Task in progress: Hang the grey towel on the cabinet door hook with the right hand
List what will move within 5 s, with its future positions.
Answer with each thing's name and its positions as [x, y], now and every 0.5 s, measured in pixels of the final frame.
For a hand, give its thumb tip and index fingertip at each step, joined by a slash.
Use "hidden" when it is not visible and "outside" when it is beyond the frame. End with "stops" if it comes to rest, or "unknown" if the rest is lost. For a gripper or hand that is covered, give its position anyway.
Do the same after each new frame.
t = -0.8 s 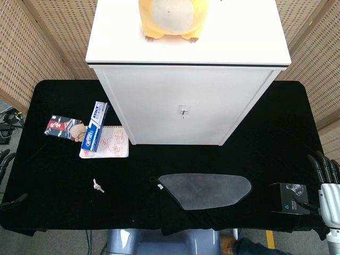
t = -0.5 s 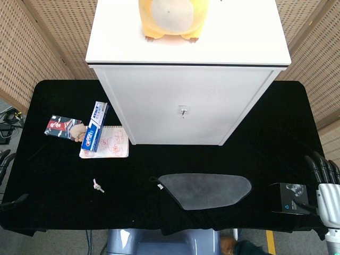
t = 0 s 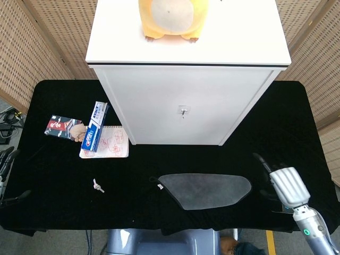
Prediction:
grey towel: [204, 190] [204, 190] [204, 190] [204, 190] [205, 190] [206, 189] [202, 179] [202, 158] [210, 144] [209, 143] [207, 144]
left robot hand: [30, 192]/[19, 151] [33, 187]/[23, 147] [34, 185]/[25, 145] [34, 185]/[24, 145] [33, 185]/[23, 145] [33, 185]/[24, 145] stops
right robot hand: [261, 192]/[254, 155] [224, 193]/[213, 160] [201, 194]/[188, 165] [194, 196]/[181, 171] [191, 195]/[182, 176] [189, 190]/[184, 178] [192, 181]/[189, 168] [206, 163]/[204, 146] [218, 150]/[218, 132] [218, 148]/[217, 130] [215, 147]/[213, 129]

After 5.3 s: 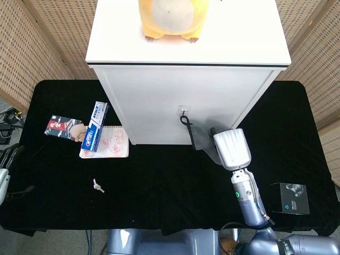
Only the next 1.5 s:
grey towel: [207, 144] [198, 147] stops
right robot hand: [215, 147]/[212, 130] [217, 151]/[209, 123] [228, 158]/[220, 132] [268, 174]/[258, 142]

